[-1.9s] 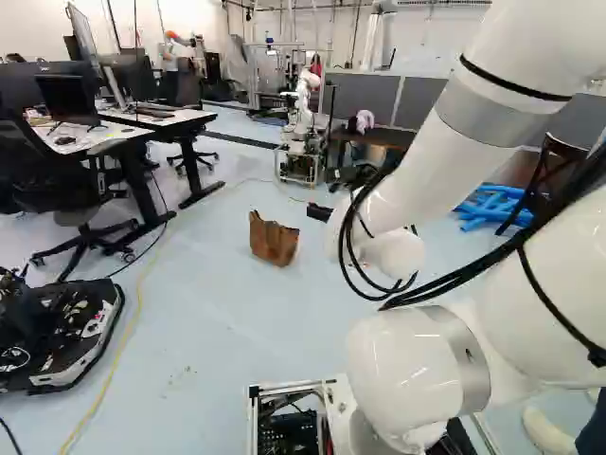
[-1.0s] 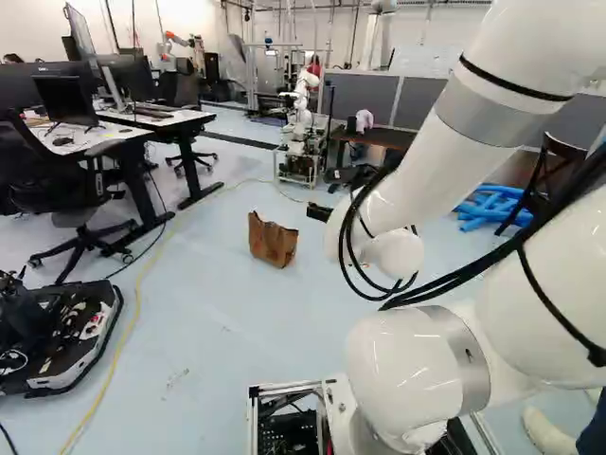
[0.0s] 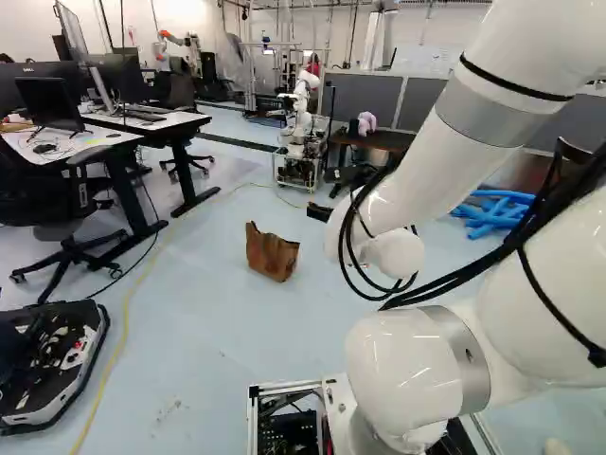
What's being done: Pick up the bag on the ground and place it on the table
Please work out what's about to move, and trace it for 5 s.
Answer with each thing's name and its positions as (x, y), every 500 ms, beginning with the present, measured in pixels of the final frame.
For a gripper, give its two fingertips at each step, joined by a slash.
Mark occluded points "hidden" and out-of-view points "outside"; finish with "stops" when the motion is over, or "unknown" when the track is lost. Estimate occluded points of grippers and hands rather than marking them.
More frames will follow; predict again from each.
brown paper bag: (271, 254) (272, 263) (280, 273) (295, 284) (310, 297) (315, 306) stops
robot's right gripper: (313, 204)/(355, 203) (313, 204)/(355, 203) (313, 204)/(355, 203) (313, 204)/(355, 203) (313, 204)/(355, 203) (312, 204)/(353, 202) (310, 204)/(349, 202) (309, 209)/(345, 207) (308, 216)/(341, 213) (307, 223)/(338, 220) (305, 230)/(334, 226)

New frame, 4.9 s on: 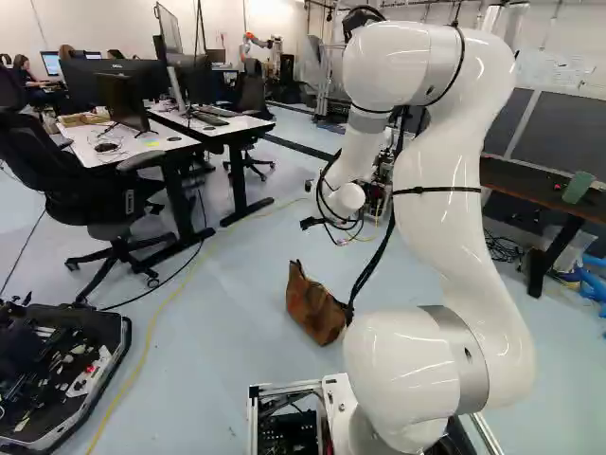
robot's right gripper: (305, 229)/(335, 224) (303, 237)/(332, 233) (300, 248)/(327, 243) (301, 261)/(327, 251) (303, 270)/(324, 255) (303, 278)/(323, 262) (304, 285)/(323, 269) (303, 291)/(322, 274) (302, 296)/(321, 280) (306, 296)/(316, 287) (311, 292)/(311, 291)

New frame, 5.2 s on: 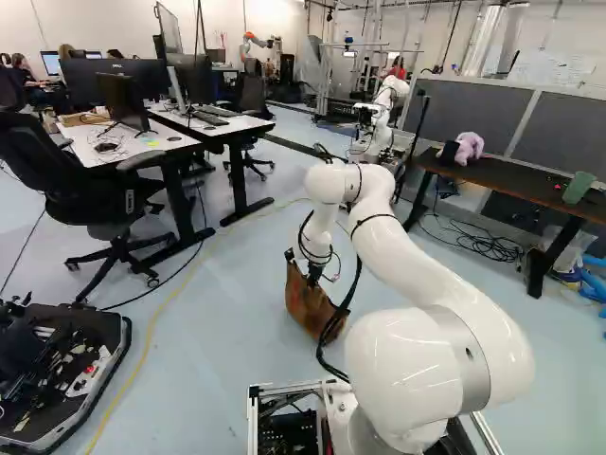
robot's right gripper: (311, 290)/(312, 290) (311, 286)/(312, 285) (310, 281)/(311, 280) (309, 278)/(310, 278) (308, 278)/(309, 277) (309, 279)/(310, 279) (311, 279)/(312, 279) (313, 280)/(314, 279) (315, 280)/(316, 280) (317, 277)/(318, 276) (317, 269)/(318, 268)

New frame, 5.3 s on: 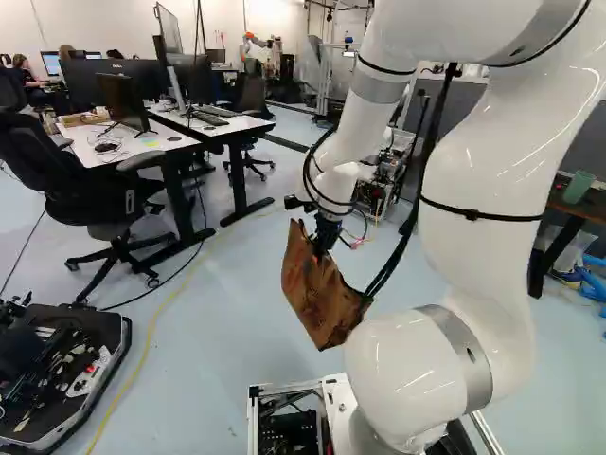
brown paper bag: (320, 292) (321, 286) (322, 280) (325, 275) (327, 269) (327, 260) (326, 248) (325, 237) (329, 224) (336, 211) (341, 204)
robot's right gripper: (317, 264)/(318, 264) (318, 257)/(319, 256) (319, 251)/(320, 250) (320, 245)/(321, 244) (320, 237)/(321, 236) (321, 228)/(322, 227) (322, 218)/(323, 218) (318, 205)/(319, 205) (323, 190)/(324, 190) (328, 179)/(329, 179) (330, 172)/(332, 172)

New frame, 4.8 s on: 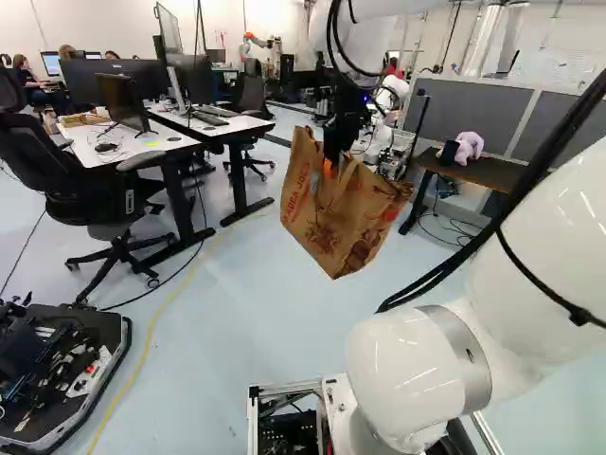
brown paper bag: (338, 207) (347, 201) (355, 196) stops
robot's right gripper: (329, 175)/(330, 174) (333, 168)/(334, 168) (337, 161)/(338, 161) stops

